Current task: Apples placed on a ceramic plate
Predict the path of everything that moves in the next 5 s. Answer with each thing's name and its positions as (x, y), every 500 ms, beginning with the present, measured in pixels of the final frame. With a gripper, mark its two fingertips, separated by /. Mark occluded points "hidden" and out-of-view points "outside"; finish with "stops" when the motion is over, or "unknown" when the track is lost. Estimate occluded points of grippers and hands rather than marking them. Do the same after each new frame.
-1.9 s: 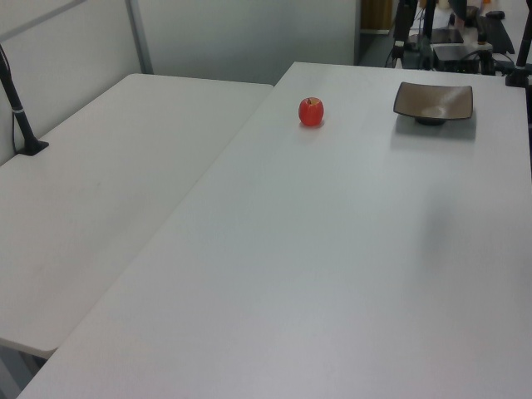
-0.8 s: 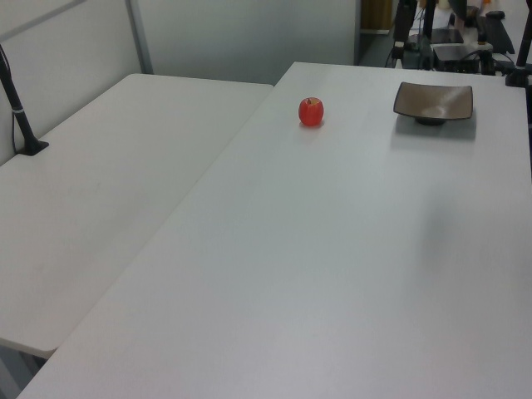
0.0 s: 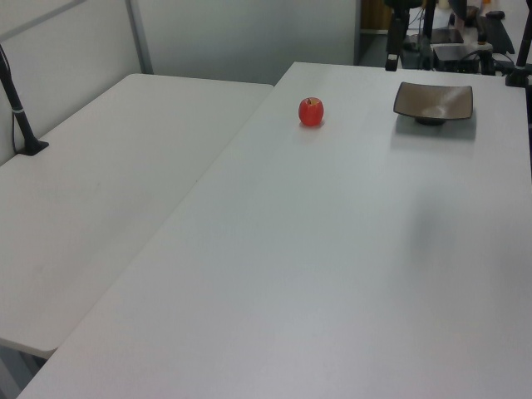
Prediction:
red apple: (311, 112) (311, 112) (311, 112) (311, 112) (311, 112) (311, 112) (311, 113) (310, 113) (309, 113) (307, 103) (312, 63)
gripper: (394, 56)/(389, 71) (362, 42)/(352, 56) (341, 37)/(326, 49) (326, 48)/(310, 60) (316, 70)/(299, 83) (313, 85)/(296, 98) (314, 98)/(298, 112) (314, 108)/(299, 122) (311, 109)/(299, 122) (309, 100)/(297, 113) (314, 59)/(301, 70)

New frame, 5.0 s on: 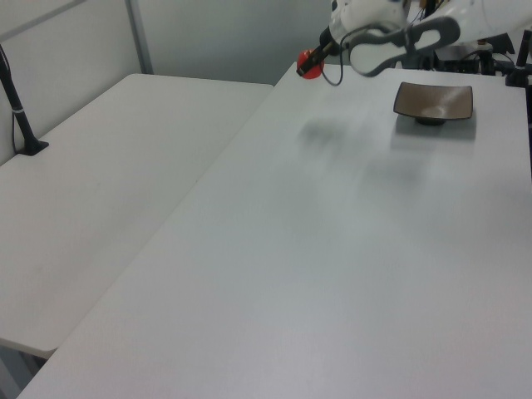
red apple: (310, 65) (339, 37) (382, 37) (425, 51) (439, 71) (433, 89) (429, 99) (432, 100) stops
gripper: (313, 62)/(299, 73) (341, 37)/(327, 46) (381, 39)/(375, 49) (424, 55)/(429, 64) (435, 71)/(441, 83) (426, 89)/(431, 103) (421, 96)/(425, 111) (421, 93)/(426, 110) (419, 62)/(421, 75) (431, 24)/(429, 30) (438, 4)/(428, 4)

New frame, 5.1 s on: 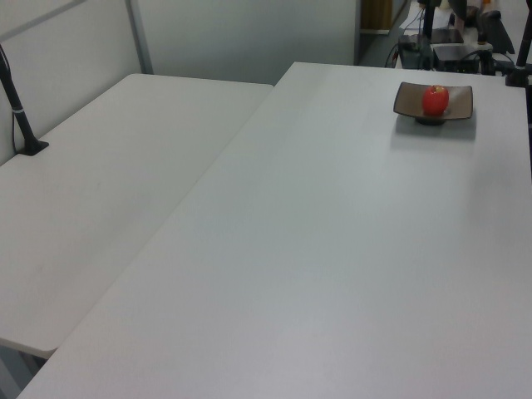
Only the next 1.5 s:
gripper: (434, 6)/(421, 5) (423, 23)/(408, 30) (405, 49)/(396, 63) (400, 51)/(395, 65)

